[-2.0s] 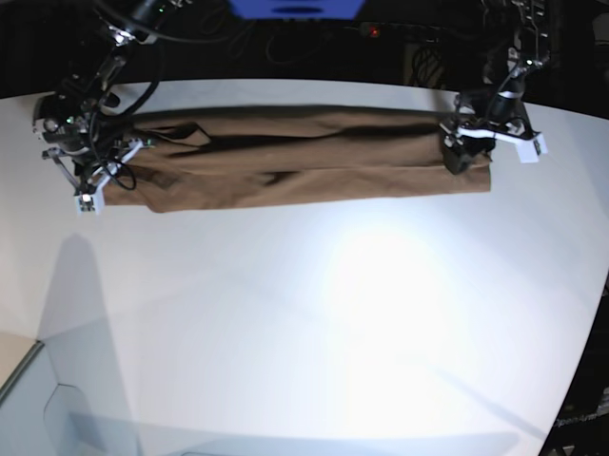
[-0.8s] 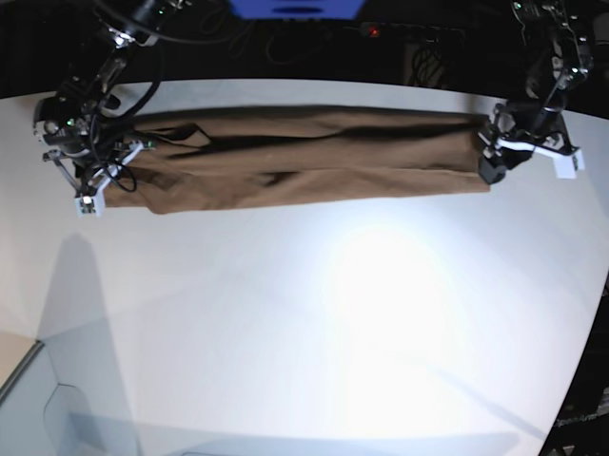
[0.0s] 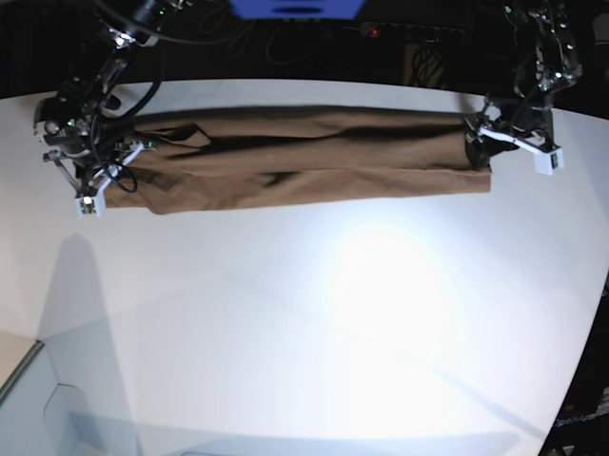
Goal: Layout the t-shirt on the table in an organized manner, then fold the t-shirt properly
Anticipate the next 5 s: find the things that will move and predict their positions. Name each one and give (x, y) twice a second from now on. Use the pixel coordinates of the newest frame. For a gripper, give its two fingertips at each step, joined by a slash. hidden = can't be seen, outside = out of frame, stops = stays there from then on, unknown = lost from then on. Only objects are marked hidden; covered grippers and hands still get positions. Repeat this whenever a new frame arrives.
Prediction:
brown t-shirt: (299, 157) (298, 158) (296, 158) (247, 174) (238, 173) (232, 173) stops
robot's left gripper: (500, 152)/(472, 163) (484, 164)/(457, 174) (469, 175)/(464, 176) (319, 200)/(313, 198) (246, 194)/(240, 191) (228, 192)/(223, 188) (237, 197)/(214, 182) (234, 222)/(209, 204) (223, 187)/(201, 166) (229, 181)/(208, 163) (219, 184)/(219, 184)

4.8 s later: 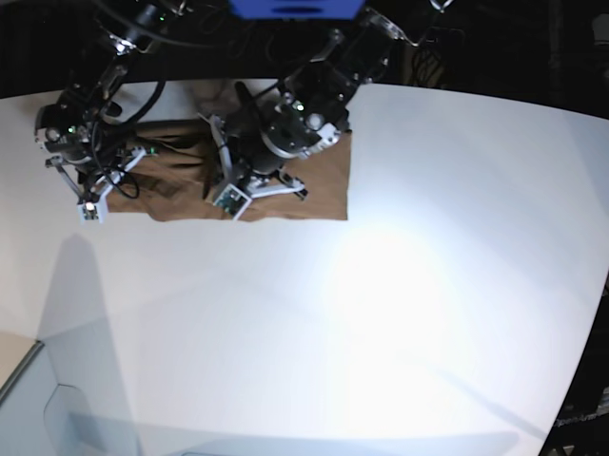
robot's left gripper: (219, 179)/(218, 179) (209, 189)/(206, 186) (234, 212)/(206, 198) (231, 203)/(205, 188) (215, 188)/(214, 187) (206, 210)/(204, 210) (209, 213)/(208, 212) (241, 250)/(210, 234) (314, 209)/(286, 200) stops
robot's right gripper: (121, 175)/(119, 175) (121, 175)/(119, 175) (121, 175)/(119, 175) (121, 174)/(119, 175) (121, 175)/(119, 175) (120, 175)/(118, 175) (120, 175)/(118, 175) (113, 181)/(110, 181) (108, 202)/(72, 205) (100, 181)/(63, 177) (114, 186)/(80, 178)

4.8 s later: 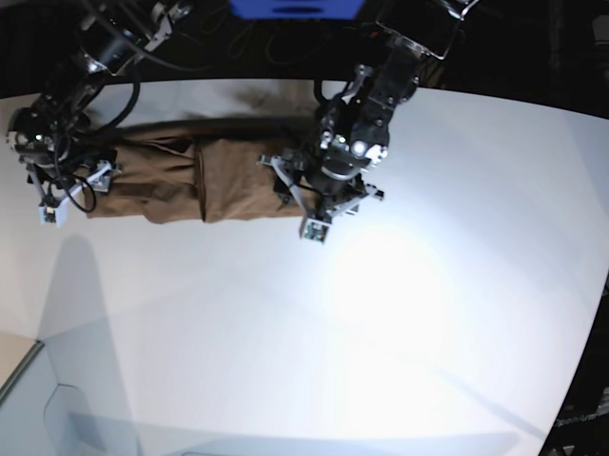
brown t-shirt: (221, 173) (222, 173) (223, 174) (206, 175) (217, 175) (248, 176) (271, 178) (282, 176) (292, 173) (296, 170) (299, 168)
robot's left gripper: (314, 206)/(287, 197) (314, 206)/(287, 197) (310, 236)/(280, 226) (395, 190)/(370, 189) (343, 191)/(343, 191) (332, 187)/(331, 187) (333, 188)/(333, 188) (357, 168)/(357, 167) (367, 165)/(367, 165) (401, 141)/(401, 141) (451, 148)/(450, 148)
robot's right gripper: (108, 182)/(73, 177) (109, 184)/(86, 178) (114, 186)/(109, 186) (84, 206)/(79, 205) (112, 205)/(106, 205) (203, 209)/(197, 210) (286, 201)/(280, 204) (285, 205)/(280, 208) (335, 192)/(331, 196) (341, 173)/(326, 186) (382, 137)/(361, 164)

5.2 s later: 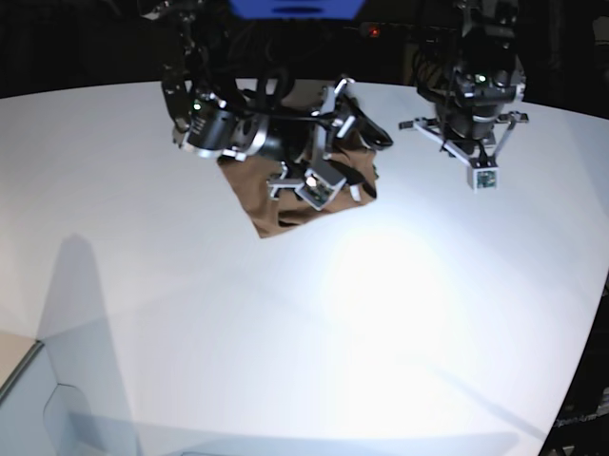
brown t-shirt: (301, 168) (302, 169) (304, 166) (306, 164) (306, 163) (306, 163) (306, 163) (297, 169) (272, 172) (258, 177) (258, 194)
robot's left gripper: (450, 150)/(450, 151) (440, 157)/(440, 157) (468, 158)/(467, 158) (469, 158)/(469, 158) (460, 162)/(439, 167) (412, 158)/(378, 170) (383, 136)/(352, 155) (362, 158)/(326, 171) (324, 170)/(298, 171) (300, 180)/(294, 179) (291, 224)/(285, 219)
robot's right gripper: (383, 140)/(359, 172) (275, 201)/(243, 223) (340, 127)/(315, 152) (379, 94)/(360, 127) (309, 161)/(280, 189) (260, 182)/(229, 203) (244, 187)/(212, 207) (239, 186)/(207, 206) (234, 188)/(203, 208) (210, 194)/(178, 211) (167, 202)/(134, 214)

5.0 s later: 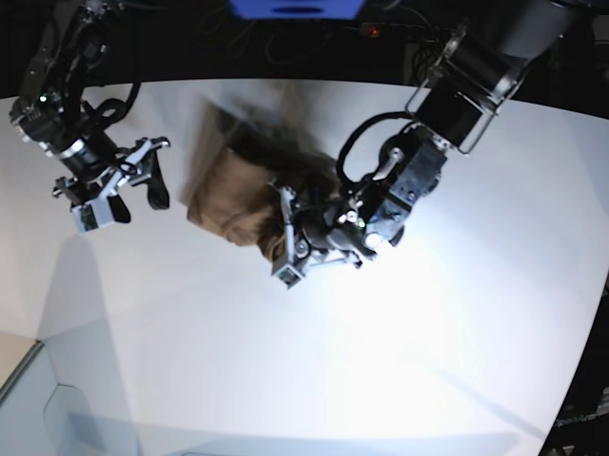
brown t-shirt: (258, 194) (238, 192) (218, 189) (198, 187) (199, 190) (201, 193) (202, 195) (202, 194) (206, 189) stops
robot's left gripper: (291, 224)/(285, 219) (253, 240)/(250, 233) (212, 227)/(211, 219) (197, 214)/(200, 206) (187, 242)/(202, 203) (168, 295)/(178, 250) (290, 321)/(281, 276) (456, 276)/(423, 247) (460, 258)/(427, 229) (459, 251)/(426, 223) (457, 226)/(425, 198)
robot's right gripper: (167, 202)/(134, 214) (113, 191)/(80, 197) (118, 184)/(86, 188) (117, 186)/(85, 189) (118, 185)/(86, 189) (120, 185)/(88, 188) (180, 190)/(147, 198) (194, 184)/(181, 188) (211, 145)/(210, 146) (203, 169)/(201, 169) (206, 230)/(204, 231)

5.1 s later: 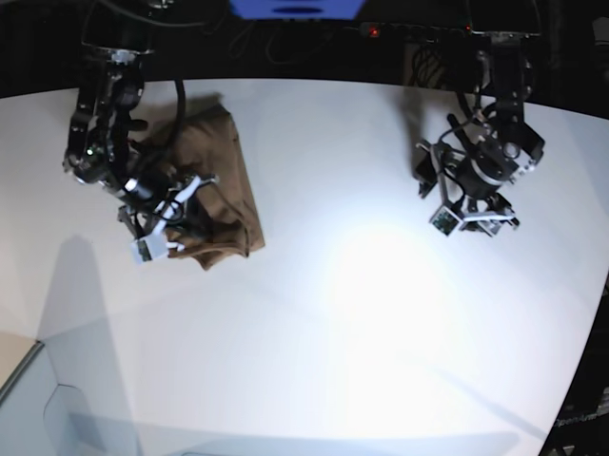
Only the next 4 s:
brown t-shirt: (206, 189) (210, 190) (210, 193) (210, 192) (212, 192) (216, 191) stops
robot's left gripper: (456, 222)/(425, 193) (454, 200)/(423, 171) (454, 201)/(423, 173) (453, 195)/(422, 167) (453, 196)/(422, 167) (467, 184)/(431, 158) (456, 74)/(455, 73) (425, 30)/(425, 30) (384, 32)/(384, 32)
robot's right gripper: (209, 230)/(208, 230) (255, 238)/(254, 239) (225, 250)/(224, 251) (142, 200)/(141, 201) (163, 164)/(162, 165) (158, 154)/(157, 154) (79, 97)/(77, 97) (112, 30)/(111, 30) (155, 24)/(154, 24)

